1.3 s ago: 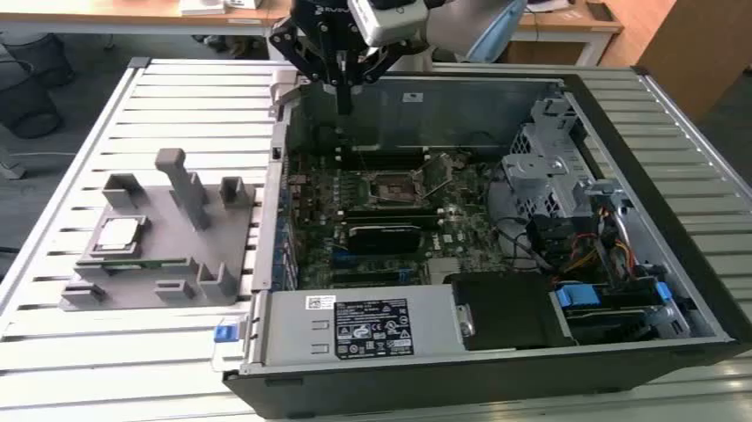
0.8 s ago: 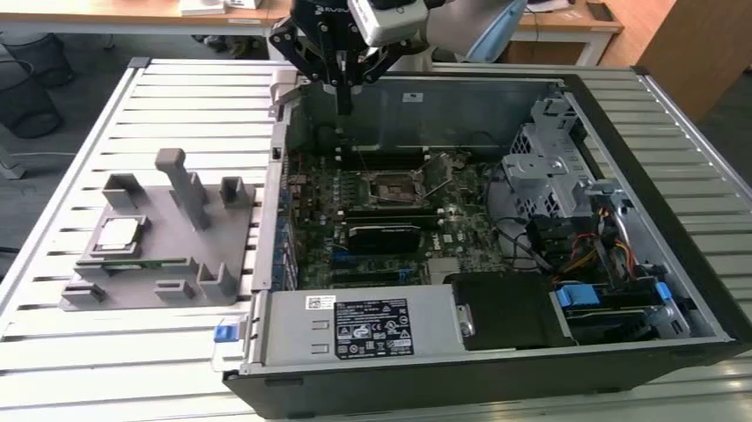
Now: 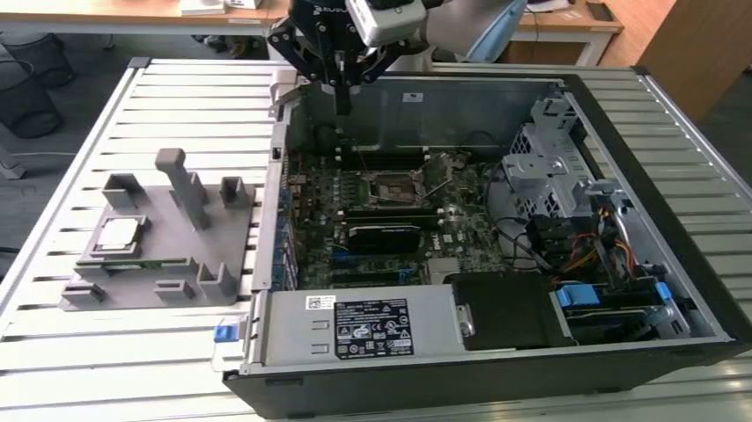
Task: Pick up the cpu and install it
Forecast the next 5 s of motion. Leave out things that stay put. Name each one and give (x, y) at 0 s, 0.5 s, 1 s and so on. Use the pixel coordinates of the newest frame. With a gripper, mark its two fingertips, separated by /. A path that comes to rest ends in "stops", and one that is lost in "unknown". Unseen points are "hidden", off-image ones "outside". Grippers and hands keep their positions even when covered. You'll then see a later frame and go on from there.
gripper: (345, 115)/(345, 115) (341, 115)/(340, 115) (337, 115)/(336, 115) (334, 115)/(333, 115) (331, 115)/(330, 115) (327, 116)/(327, 116) (321, 116)/(321, 116) (314, 116)/(313, 116) (309, 116)/(309, 116) (297, 117)/(296, 117) (286, 117)/(285, 117)

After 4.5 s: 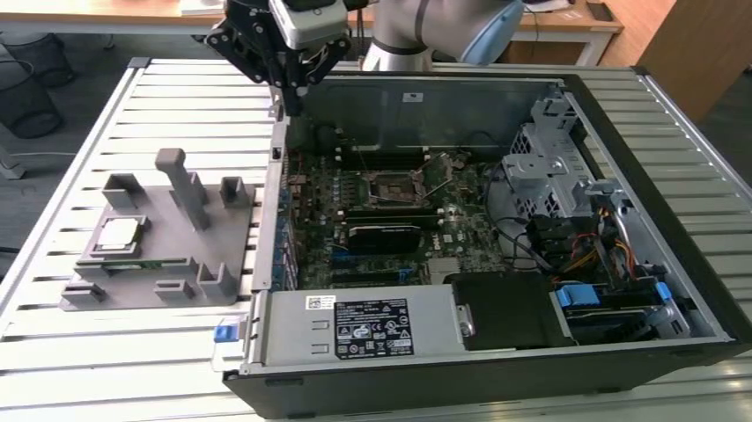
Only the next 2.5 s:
gripper: (297, 117)/(296, 117) (286, 117)/(285, 117) (276, 118)/(275, 118) (267, 118)/(266, 118) (262, 118)/(262, 118) (260, 118)/(259, 118)

